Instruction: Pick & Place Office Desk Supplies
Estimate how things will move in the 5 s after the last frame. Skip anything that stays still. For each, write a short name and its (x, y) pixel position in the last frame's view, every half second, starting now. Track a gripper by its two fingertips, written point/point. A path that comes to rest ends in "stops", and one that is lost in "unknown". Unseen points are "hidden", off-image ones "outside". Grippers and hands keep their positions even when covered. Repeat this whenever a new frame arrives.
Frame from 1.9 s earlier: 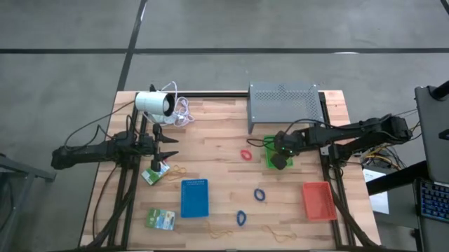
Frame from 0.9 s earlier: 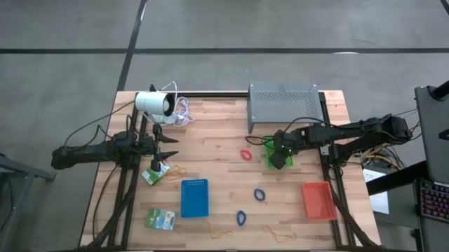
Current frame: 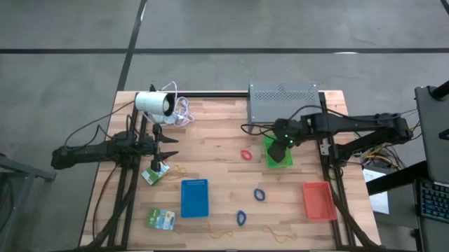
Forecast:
robot's right gripper: (270, 148)/(274, 143) (275, 168)/(279, 162) (288, 205)/(291, 198) (290, 229)/(292, 221) (294, 241)/(294, 233) (290, 241)/(291, 233) (288, 241)/(289, 233) (289, 237)/(289, 236) (289, 237)/(289, 237) (293, 235)/(293, 235) (298, 220)/(298, 220)

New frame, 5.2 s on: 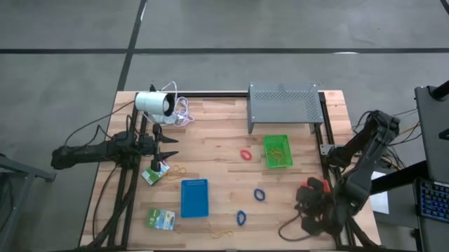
yellow rubber band: hidden (290, 177) (279, 158) hidden hidden hidden hidden hidden hidden hidden (275, 155)
robot's right gripper: (296, 208)/(296, 208) (290, 173)/(290, 173) (284, 150)/(284, 150) (282, 150)/(282, 150) (278, 155)/(278, 155) (276, 156)/(277, 155) (274, 156)/(278, 154) (273, 154)/(277, 152) (273, 155)/(276, 152) (264, 156)/(267, 151) (253, 191)/(254, 184)

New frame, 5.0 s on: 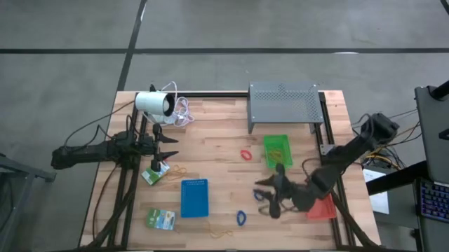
yellow rubber band: (219, 232) (219, 232) (219, 232) (219, 232) (219, 232) (219, 232) (219, 232) (219, 232) (220, 232) (224, 229) (234, 222)
robot's right gripper: (253, 191)/(254, 184) (235, 225)/(236, 217) (224, 243)/(225, 235) (228, 240)/(229, 233) (230, 237)/(230, 230) (229, 235)/(230, 229) (230, 233)/(230, 229) (230, 231)/(230, 231) (228, 229)/(228, 229) (229, 228)/(229, 228) (235, 222)/(235, 222)

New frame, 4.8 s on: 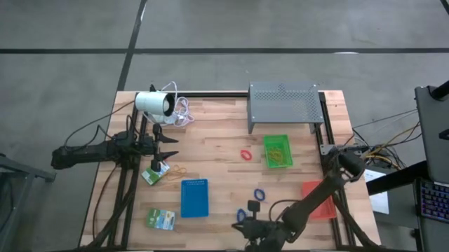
yellow rubber band: (230, 226) (240, 216) (257, 199) (276, 182) (289, 165) (283, 156) (279, 152) (276, 155) hidden (278, 157) (277, 157)
robot's right gripper: (232, 225)/(232, 225) (242, 215)/(242, 215) (260, 196)/(260, 196) (283, 181)/(283, 181) (293, 160)/(293, 160) (290, 141)/(290, 141) (290, 139)/(290, 139) (289, 149)/(289, 149) (285, 154)/(285, 154) (281, 149)/(281, 149) (277, 148)/(277, 148)

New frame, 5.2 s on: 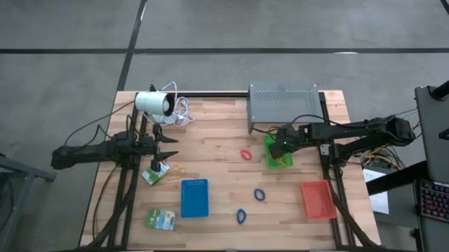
robot's left gripper: (179, 142)/(179, 152) (179, 142)/(179, 152) (179, 142)/(179, 152) (179, 142)/(179, 152) (179, 142)/(179, 152) (179, 142)/(179, 152) (179, 142)/(179, 152) (179, 142)/(178, 152) (178, 156)/(175, 164) (174, 158)/(175, 166) (178, 161)/(179, 169)
robot's right gripper: (278, 148)/(279, 148) (276, 149)/(281, 147) (275, 138)/(279, 136) (283, 126)/(286, 122) (285, 127)/(288, 123) (283, 129)/(286, 125) stops

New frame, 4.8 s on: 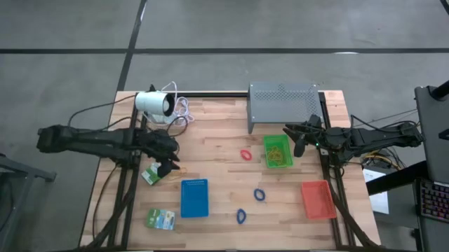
robot's left gripper: (179, 161)/(179, 169) (180, 161)/(181, 168) (182, 161)/(183, 169) (182, 165)/(183, 172) (179, 161)/(181, 168) (182, 160)/(181, 169) (181, 164)/(179, 172) (181, 165)/(180, 173) (181, 166)/(180, 173) (183, 168)/(183, 169) (187, 168)/(187, 168)

